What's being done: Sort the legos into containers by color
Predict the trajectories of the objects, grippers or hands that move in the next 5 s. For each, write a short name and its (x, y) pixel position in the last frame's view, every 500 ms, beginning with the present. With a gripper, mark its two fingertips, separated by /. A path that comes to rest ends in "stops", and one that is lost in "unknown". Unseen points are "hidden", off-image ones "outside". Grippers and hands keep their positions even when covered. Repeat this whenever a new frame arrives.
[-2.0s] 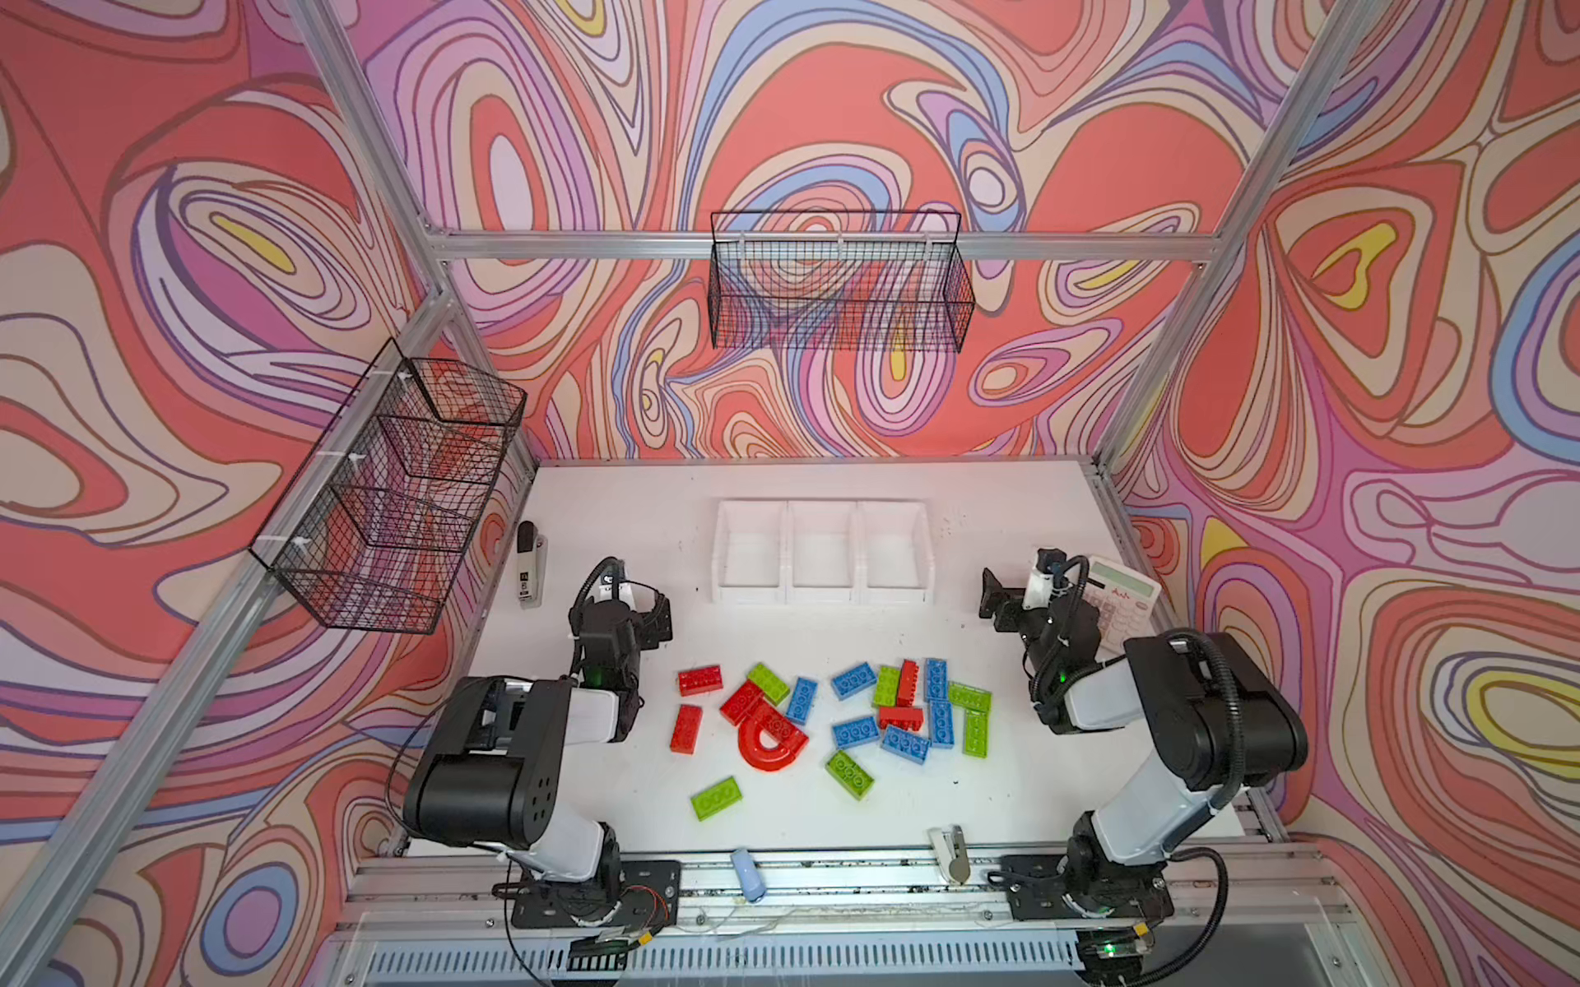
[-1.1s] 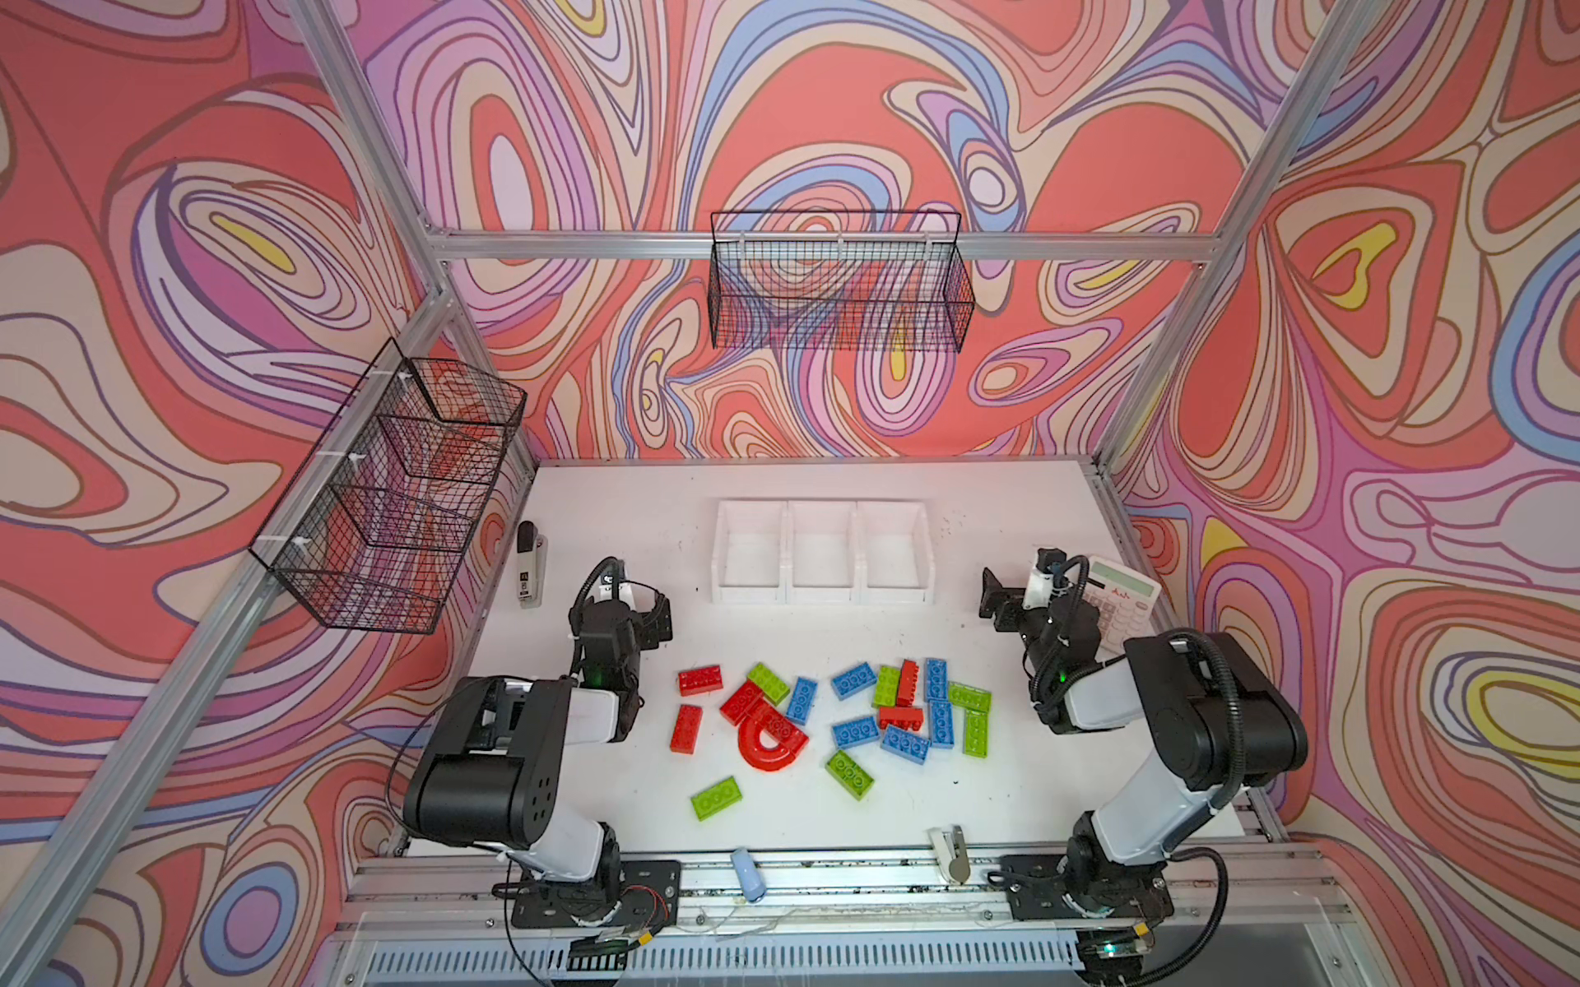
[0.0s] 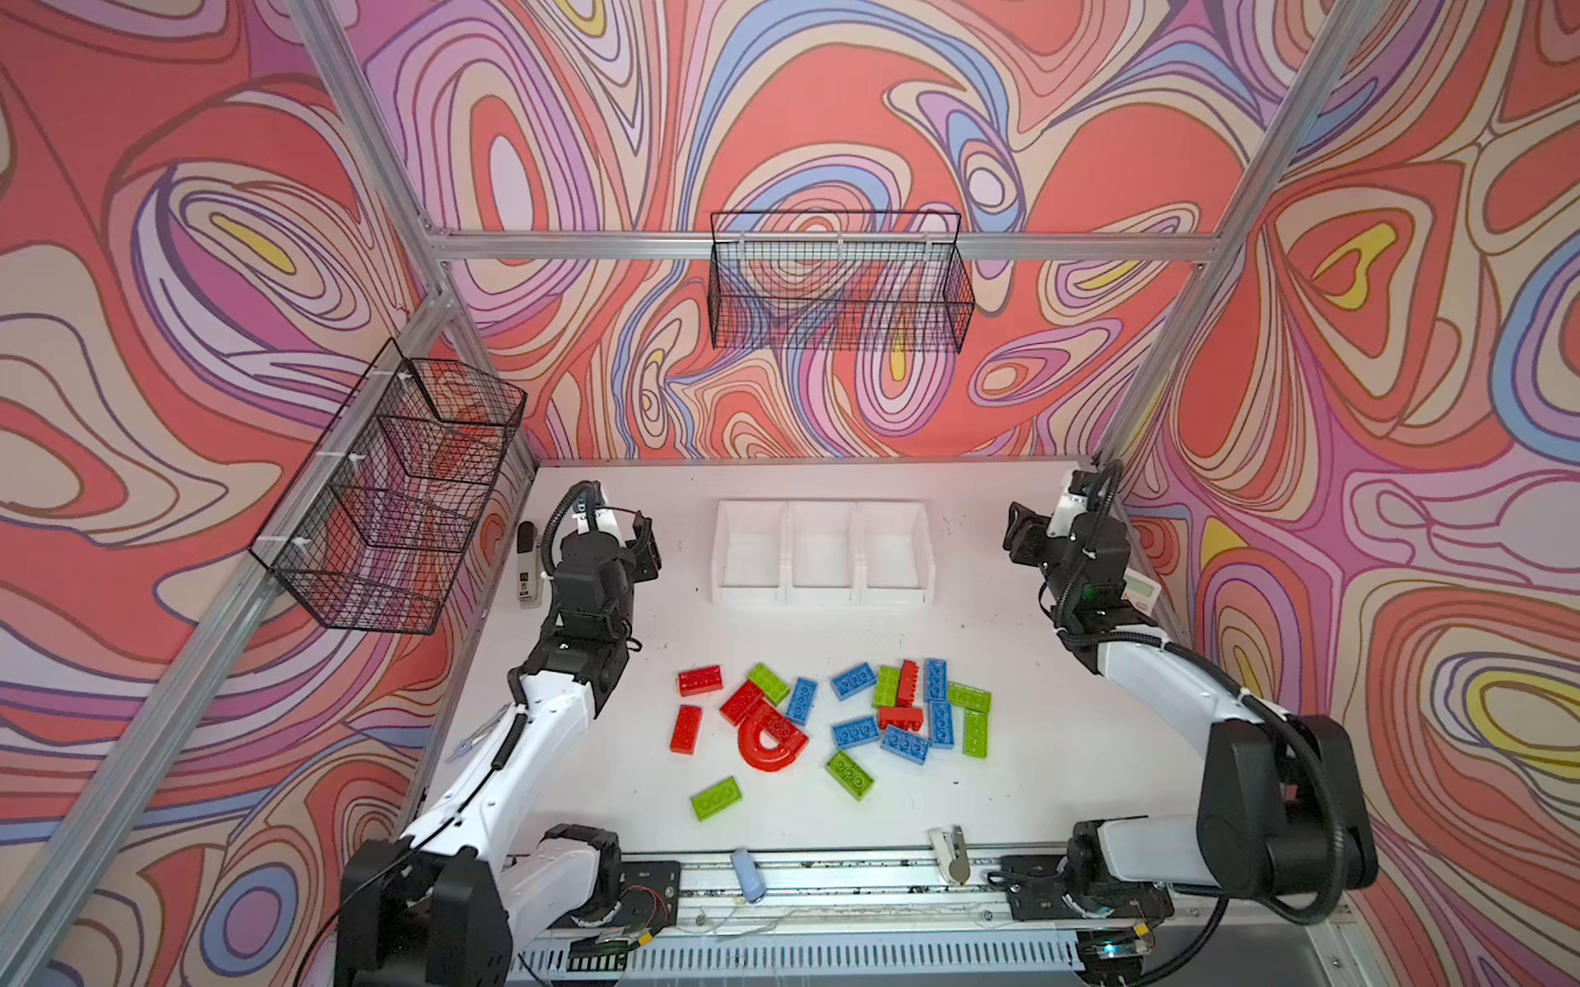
robot's left gripper: (596, 523)/(639, 515) (622, 582)/(668, 577) (671, 597)/(705, 588) (698, 566)/(724, 558) (693, 557)/(720, 551) (665, 586)/(695, 579) (667, 591)/(698, 583) (665, 601)/(697, 594) (662, 616)/(694, 610) (662, 647)/(696, 640) (659, 643)/(693, 652)
robot's right gripper: (1010, 506)/(1049, 514) (958, 612)/(992, 620) (934, 660)/(965, 667) (927, 673)/(958, 678) (914, 669)/(942, 673) (917, 665)/(941, 668) (922, 670)/(947, 673) (919, 680)/(945, 682) (928, 669)/(939, 669) (903, 555)/(914, 556) (872, 535)/(889, 537)

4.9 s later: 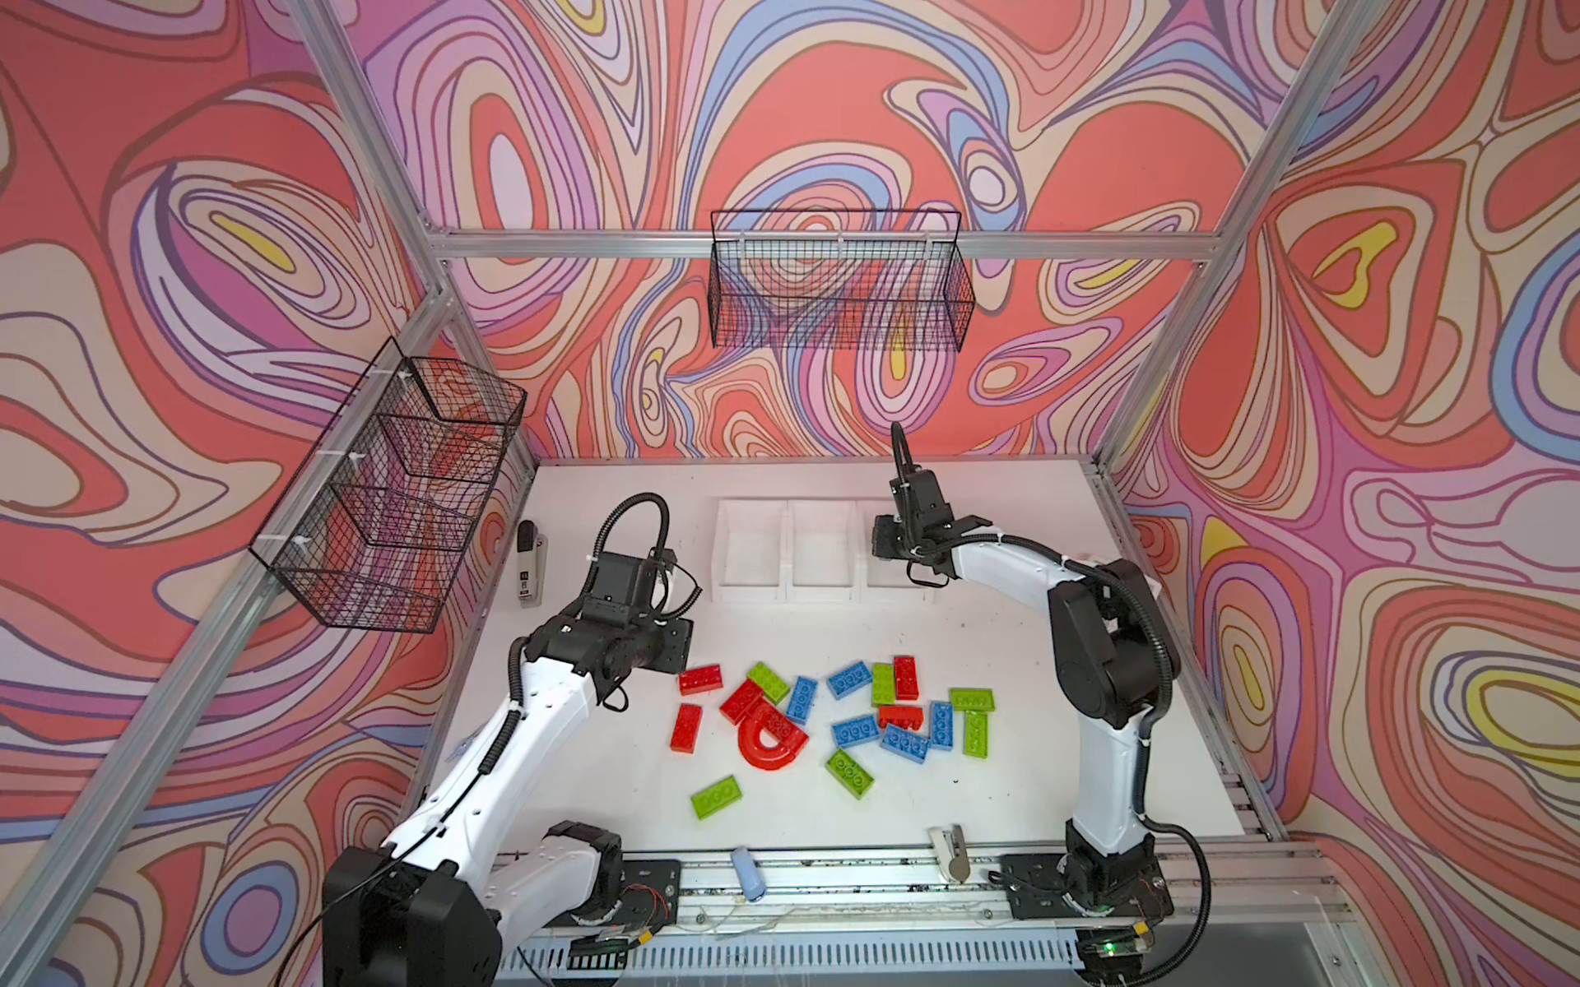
red lego brick: (701, 679) (701, 679) hidden hidden hidden hidden (753, 560) stops
robot's left gripper: (654, 635)/(690, 642) (670, 651)/(701, 667) (686, 665)/(709, 692) (703, 669)/(709, 677) (710, 601)/(723, 612) (739, 545)/(754, 550) (739, 537)/(772, 546) (699, 538)/(738, 545) (662, 600)/(702, 600) (654, 612)/(694, 610) (656, 619)/(695, 617)
robot's right gripper: (879, 536)/(891, 537) (883, 524)/(909, 528) (913, 551)/(941, 555) (915, 567)/(941, 570) (917, 631)/(945, 634) (901, 665)/(932, 667) (876, 668)/(909, 668) (865, 677)/(895, 678) (868, 684)/(893, 686) (879, 681)/(907, 682) (872, 671)/(903, 672)

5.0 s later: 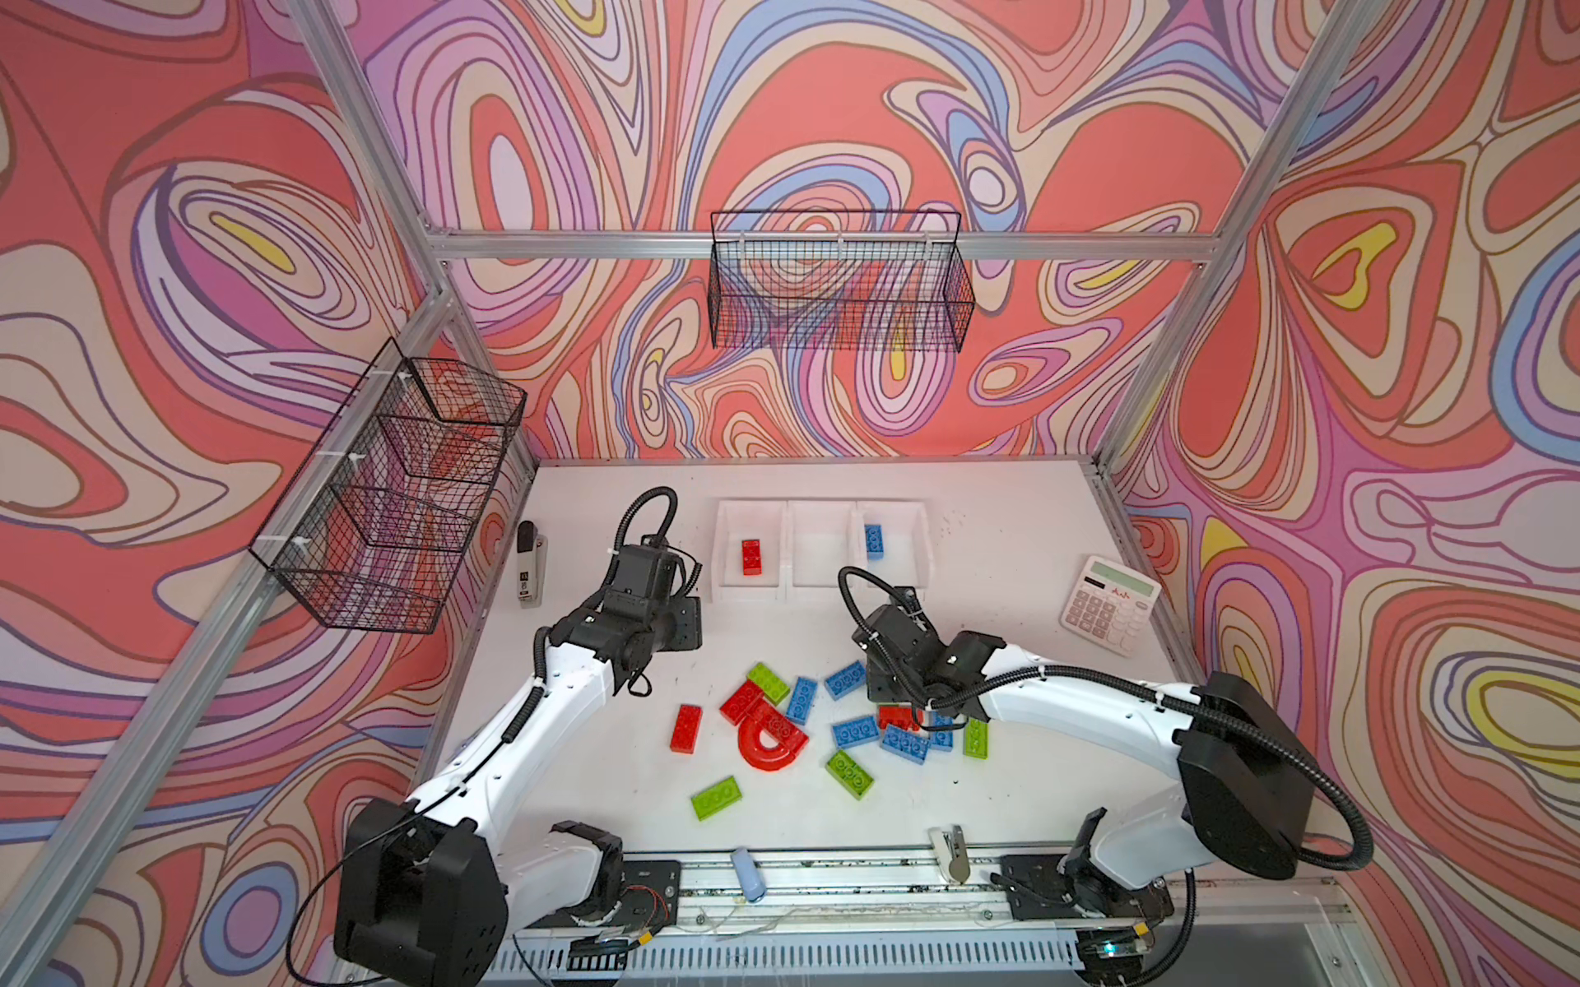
red lego brick: (686, 728) (686, 728) (686, 728) (686, 728) hidden hidden hidden hidden hidden hidden (765, 568)
robot's left gripper: (656, 619)/(695, 617) (656, 622)/(696, 619) (654, 644)/(693, 639) (648, 697)/(683, 685) (661, 731)/(694, 718) (670, 737)/(702, 727) (683, 728)/(702, 723) (691, 671)/(710, 668) (733, 567)/(751, 567) (747, 551)/(764, 551) (741, 539)/(775, 539)
robot's right gripper: (872, 671)/(903, 672) (867, 690)/(899, 689) (873, 695)/(892, 695) (857, 626)/(874, 626) (811, 543)/(826, 542) (802, 533)/(828, 534) (867, 504)/(894, 507) (907, 587)/(933, 589) (929, 642)/(959, 646) (932, 664)/(962, 667) (910, 683)/(944, 684)

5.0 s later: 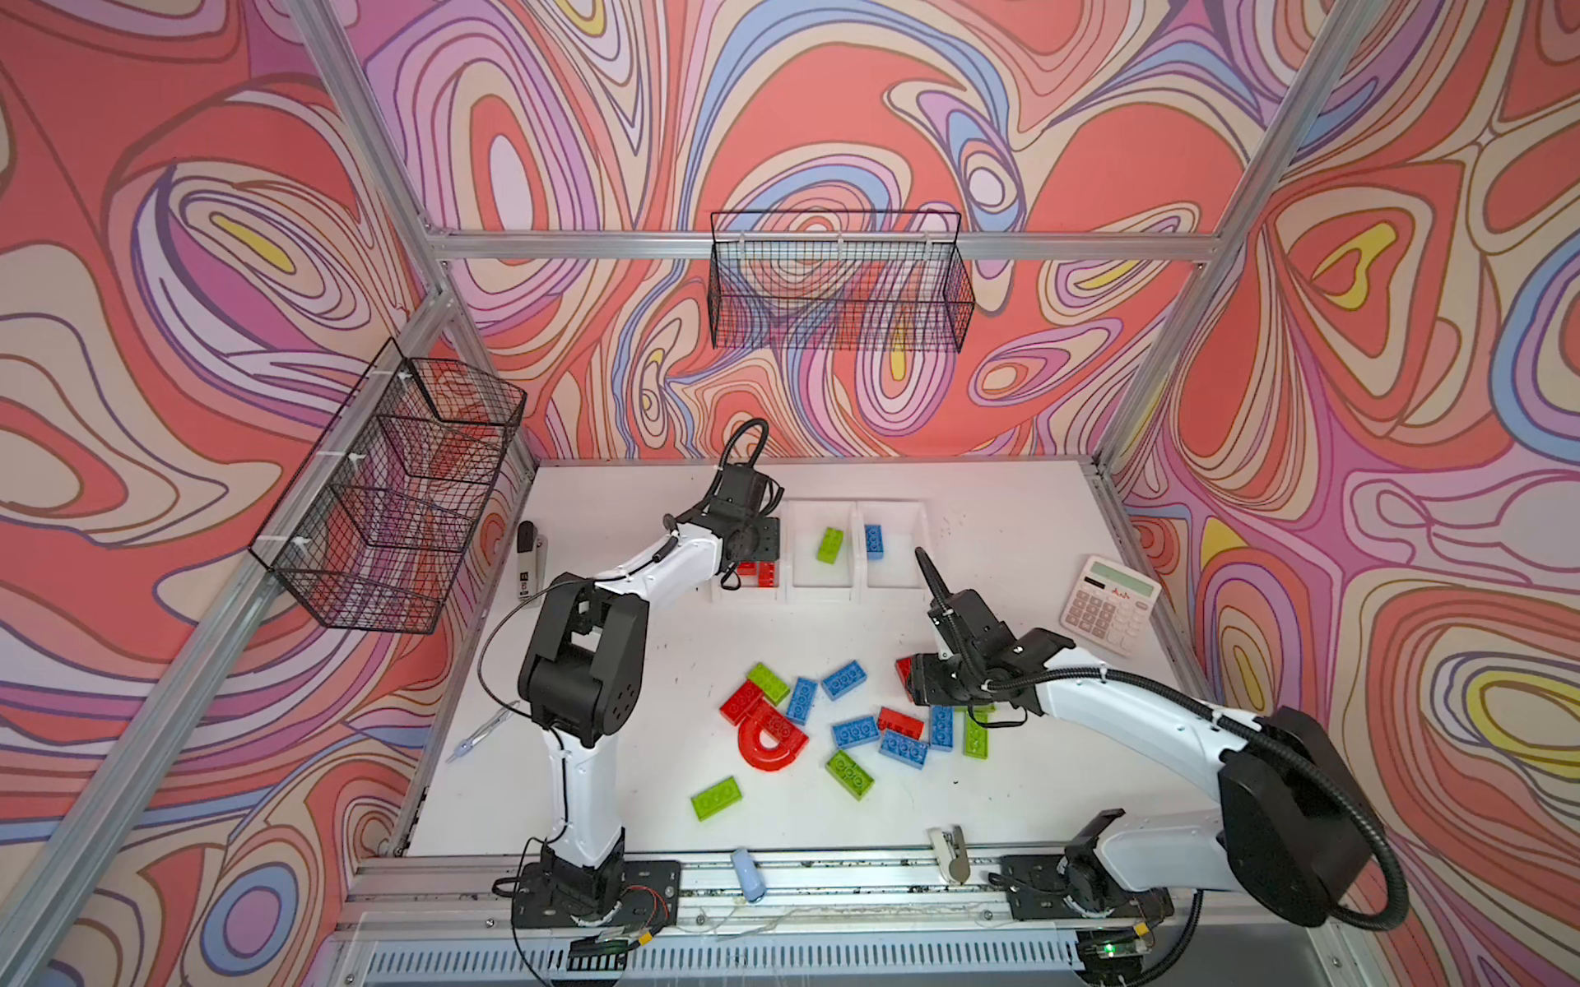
red lego brick: (913, 676) (913, 679) (906, 659) hidden (745, 568) (743, 570) (743, 570) (743, 570) (743, 570) (743, 570) hidden
robot's left gripper: (739, 538)/(773, 538) (681, 537)/(722, 536) (659, 605)/(699, 602) (669, 646)/(710, 653) (684, 689)/(723, 695) (697, 740)/(737, 747) (697, 782)/(737, 795) (699, 796)/(737, 809) (726, 793)/(743, 800) (736, 692)/(755, 696) (810, 563)/(826, 568)
robot's right gripper: (908, 684)/(942, 685) (900, 677)/(930, 673) (890, 648)/(905, 646) (792, 559)/(806, 557) (734, 543)/(761, 539) (804, 531)/(833, 530) (861, 536)/(894, 535) (870, 549)/(901, 549) (881, 559)/(909, 559) (902, 604)/(931, 605) (910, 633)/(939, 637)

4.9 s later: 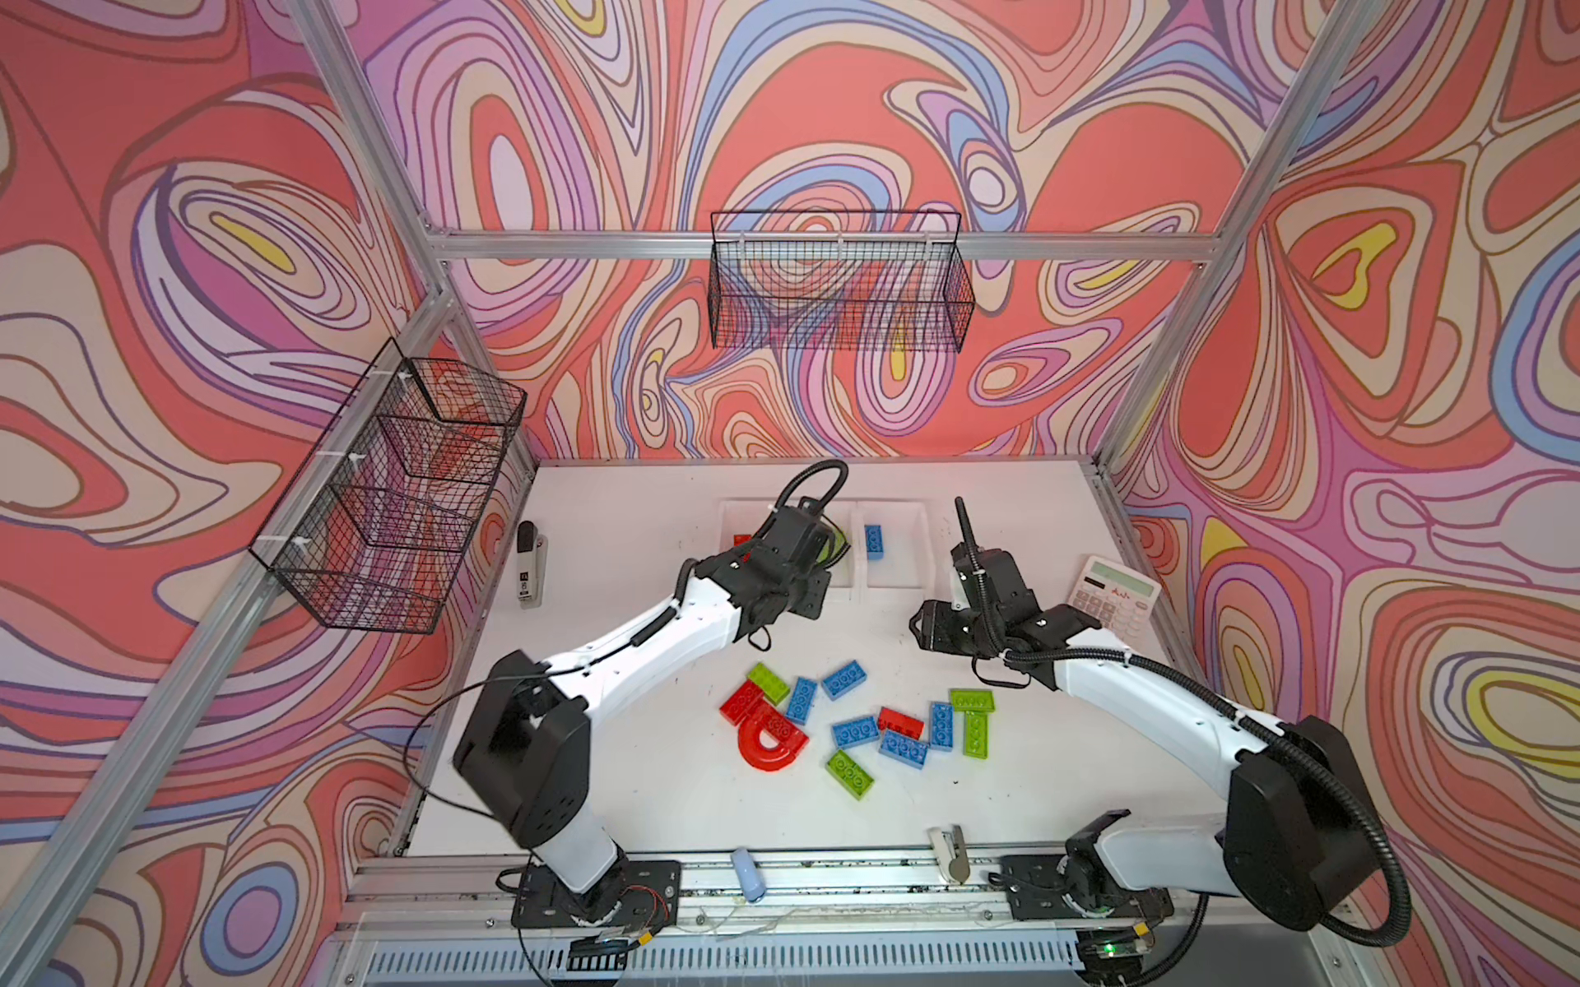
blue lego brick: (844, 679) (844, 679) (844, 679) (844, 679) hidden hidden hidden (894, 550) stops
robot's left gripper: (796, 577)/(813, 582) (823, 541)/(852, 548) (770, 510)/(814, 516) (694, 581)/(739, 583) (677, 593)/(722, 592) (678, 598)/(721, 597) (681, 646)/(722, 644) (695, 689)/(735, 690) (700, 701)/(741, 704) (712, 700)/(752, 707) (719, 702)/(752, 707)
robot's right gripper: (910, 625)/(940, 629) (881, 666)/(914, 669) (836, 673)/(876, 669) (820, 685)/(858, 694) (817, 658)/(850, 670) (839, 664)/(856, 668) (896, 573)/(912, 578) (889, 544)/(908, 548) (890, 531)/(923, 536) (924, 529)/(959, 535) (927, 541)/(960, 546)

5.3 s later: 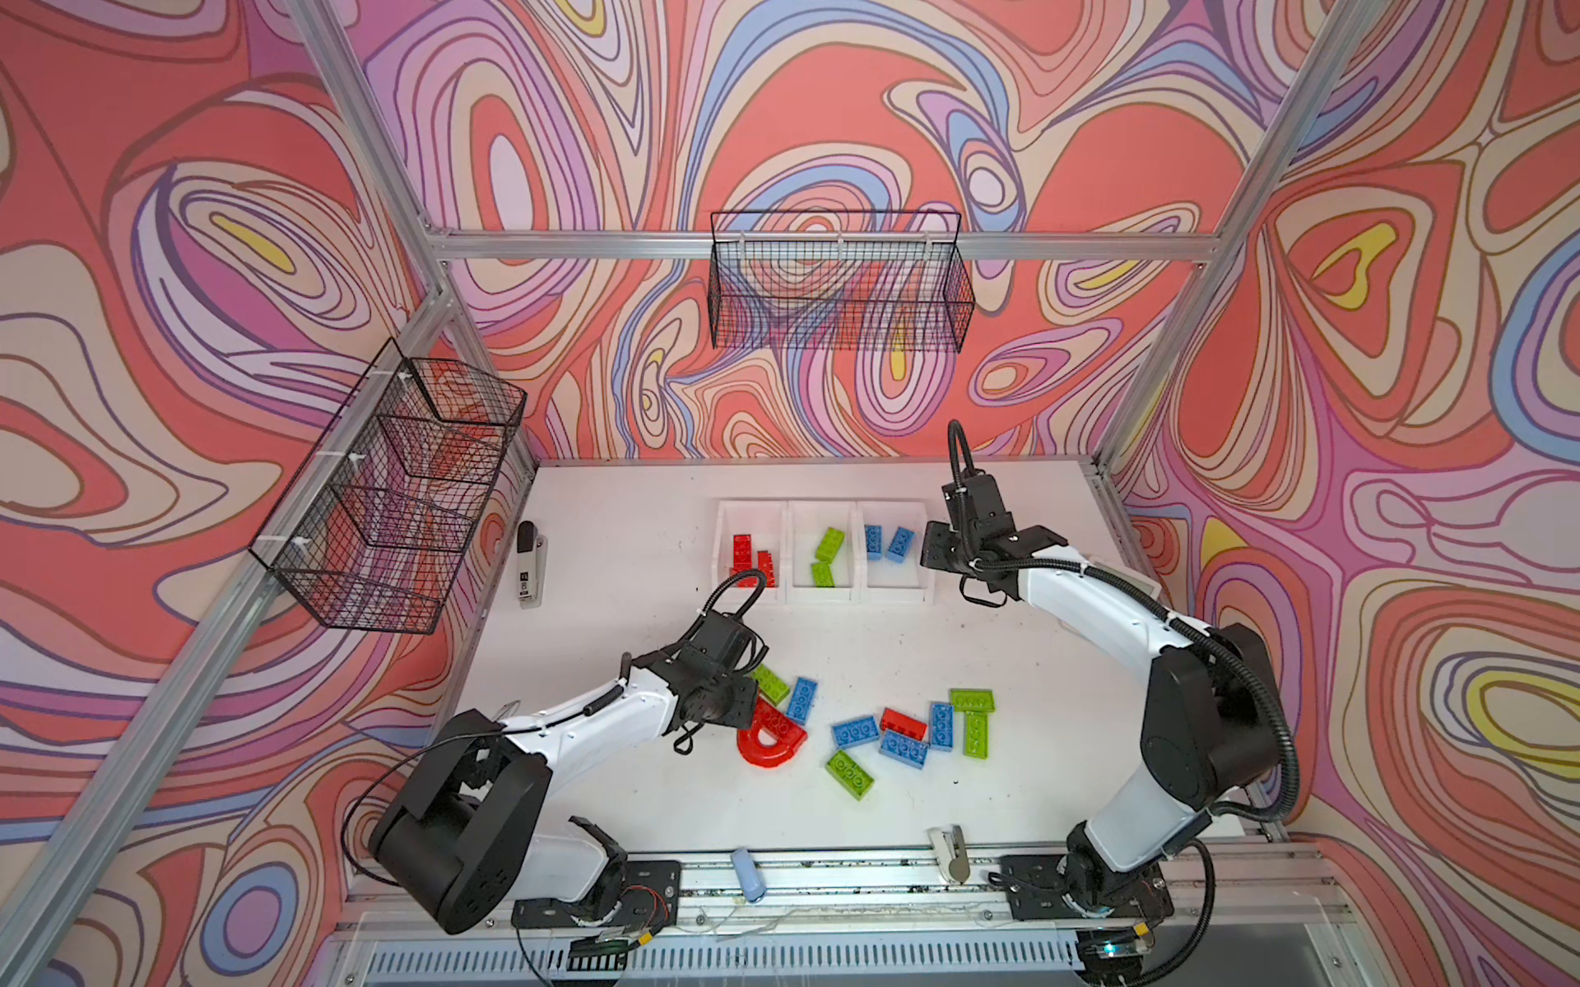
robot's left gripper: (720, 700)/(751, 705) (722, 692)/(751, 696) (719, 692)/(746, 694) (722, 695)/(743, 696) (723, 663)/(738, 664) (716, 662)/(751, 664) (716, 692)/(750, 695) (727, 696)/(744, 697) (741, 607)/(759, 610) (758, 554)/(776, 556) (731, 533)/(768, 534)
robot's right gripper: (926, 543)/(959, 549) (925, 544)/(957, 550) (924, 544)/(955, 550) (923, 545)/(954, 551) (922, 546)/(952, 552) (926, 574)/(955, 579) (925, 573)/(954, 579) (925, 574)/(954, 580) (929, 600)/(957, 606) (839, 649)/(875, 654) (790, 678)/(827, 683)

